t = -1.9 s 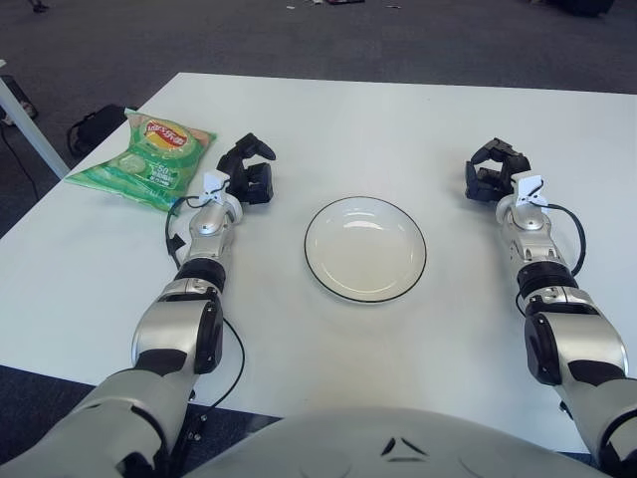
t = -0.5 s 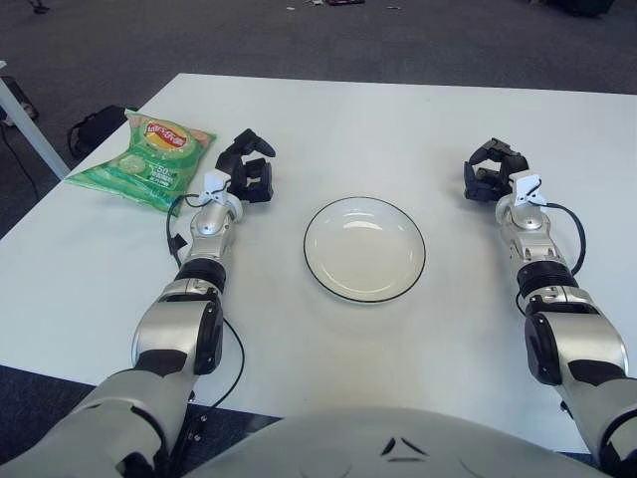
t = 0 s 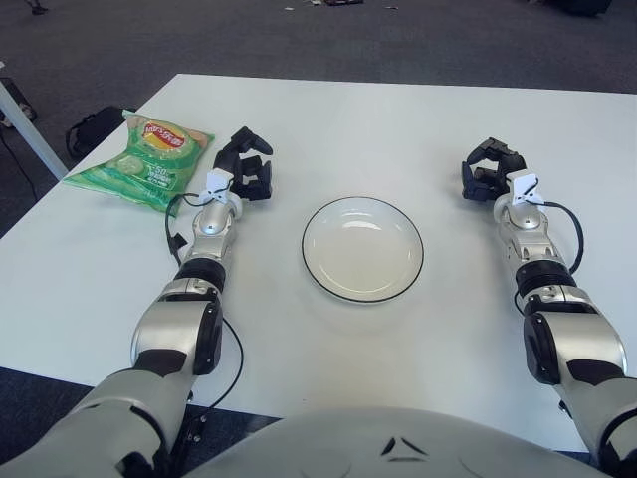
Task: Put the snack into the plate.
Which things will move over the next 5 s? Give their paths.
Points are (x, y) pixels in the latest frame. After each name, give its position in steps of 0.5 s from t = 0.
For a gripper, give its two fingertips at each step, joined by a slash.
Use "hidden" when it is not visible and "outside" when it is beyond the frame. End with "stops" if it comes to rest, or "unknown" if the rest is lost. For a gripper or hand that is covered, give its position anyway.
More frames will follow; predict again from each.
green bag of chips: (147, 161) (140, 162) (133, 161) (133, 161) (133, 161) (133, 161) (134, 161) (137, 159) (139, 157) (142, 155) (147, 150)
left gripper: (268, 161)/(272, 152) (260, 151)/(257, 140) (261, 157)/(247, 139) (228, 166)/(209, 141) (216, 168)/(186, 133) (205, 170)/(162, 125) (196, 172)/(144, 122) (191, 173)/(134, 126) (185, 174)/(124, 130) (179, 175)/(121, 133) (171, 173)/(128, 134)

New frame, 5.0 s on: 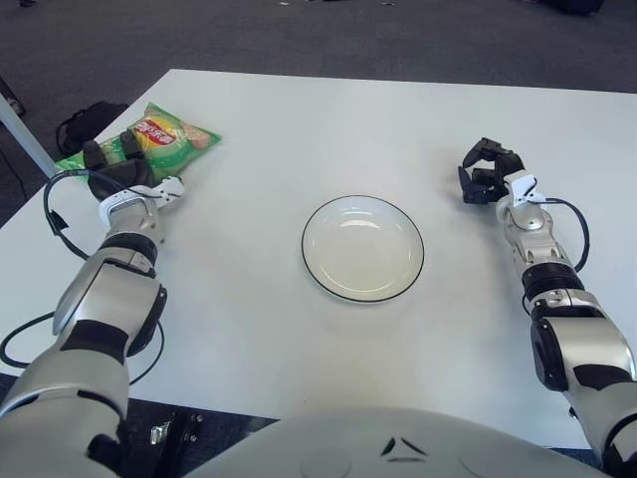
green bag of chips: (147, 150) (156, 147) (165, 143) (185, 146) (219, 150) (236, 146) (252, 99) (265, 77) (299, 89) (339, 119) (363, 169)
left gripper: (171, 173)/(128, 134) (169, 168)/(136, 134) (169, 162)/(144, 130) (180, 165)/(167, 129) (207, 166)/(210, 130) (227, 162)/(230, 123) (245, 123)/(243, 74) (256, 107)/(252, 54) (279, 119)/(284, 64) (308, 143)/(324, 91) (327, 178)/(352, 138)
right gripper: (460, 167)/(464, 165) (459, 169)/(463, 167) (456, 171)/(461, 168) (455, 174)/(460, 170) (454, 176)/(459, 172) (451, 177)/(456, 172) (447, 177)/(453, 172) stops

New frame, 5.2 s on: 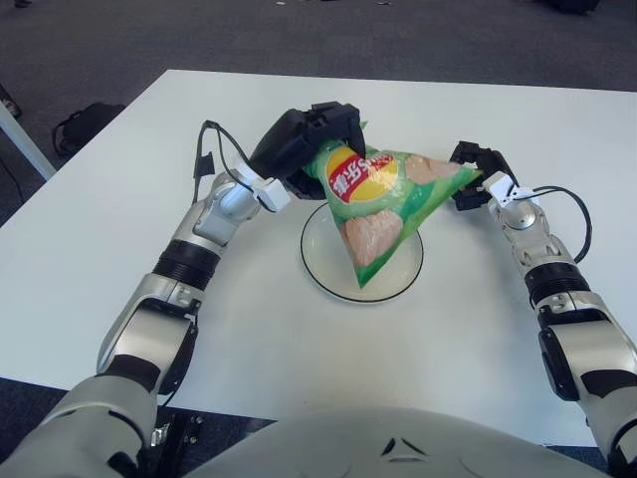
green bag of chips: (371, 188) (379, 220) (377, 239) (380, 241) (381, 243) stops
left gripper: (333, 191)/(362, 156) (344, 210)/(375, 187) (346, 229)/(375, 211) (343, 236)/(378, 212) (333, 244)/(389, 205) (323, 251)/(400, 199) (308, 247)/(396, 179) (271, 196)/(336, 108) (264, 181)/(290, 96) (252, 181)/(257, 108) (240, 157)/(241, 120)

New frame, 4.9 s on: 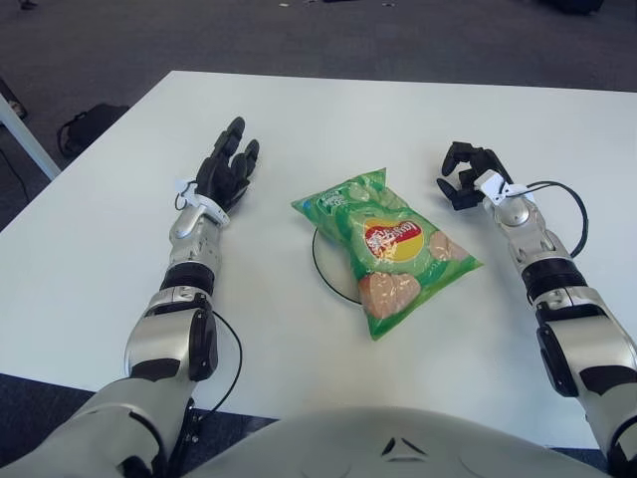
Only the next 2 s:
left gripper: (241, 156)/(241, 118) (239, 158)/(244, 125) (248, 155)/(254, 141) (258, 161)/(264, 151) (268, 167)/(275, 160)
right gripper: (437, 179)/(444, 174) (436, 181)/(444, 176) (440, 182)/(446, 177) (451, 174)/(456, 172) (462, 166)/(467, 166)

